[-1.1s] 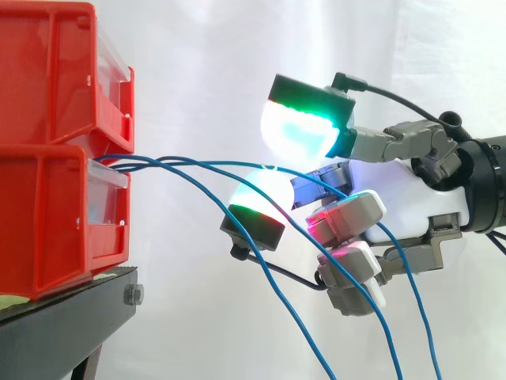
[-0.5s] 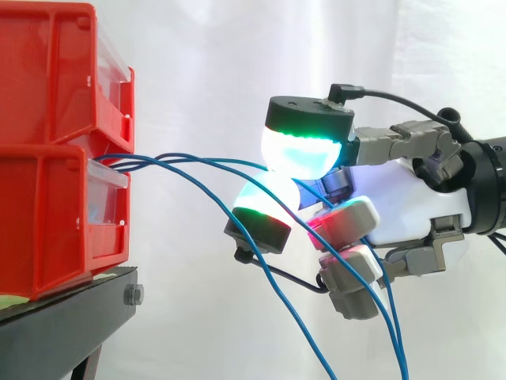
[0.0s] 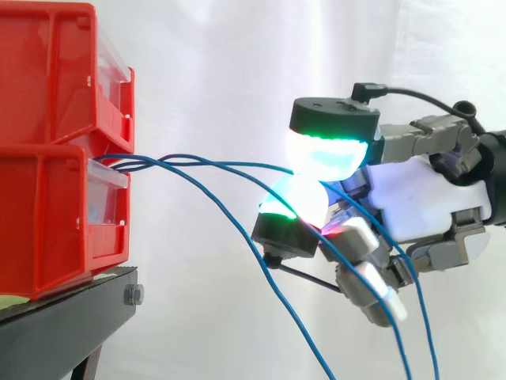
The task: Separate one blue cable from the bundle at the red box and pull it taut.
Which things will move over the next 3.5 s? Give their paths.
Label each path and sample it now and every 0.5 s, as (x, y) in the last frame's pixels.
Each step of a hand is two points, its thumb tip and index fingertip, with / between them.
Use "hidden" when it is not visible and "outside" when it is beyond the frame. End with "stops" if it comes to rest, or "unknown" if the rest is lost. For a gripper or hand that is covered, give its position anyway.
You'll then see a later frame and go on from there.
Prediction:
blue cable: (315, 179) (328, 171) (331, 168) (325, 168) (328, 162) stops
robot hand: (320, 178)/(304, 176) (346, 172)/(333, 172) (384, 173)/(371, 174) (412, 179)/(397, 178) (401, 174)/(385, 172) stops

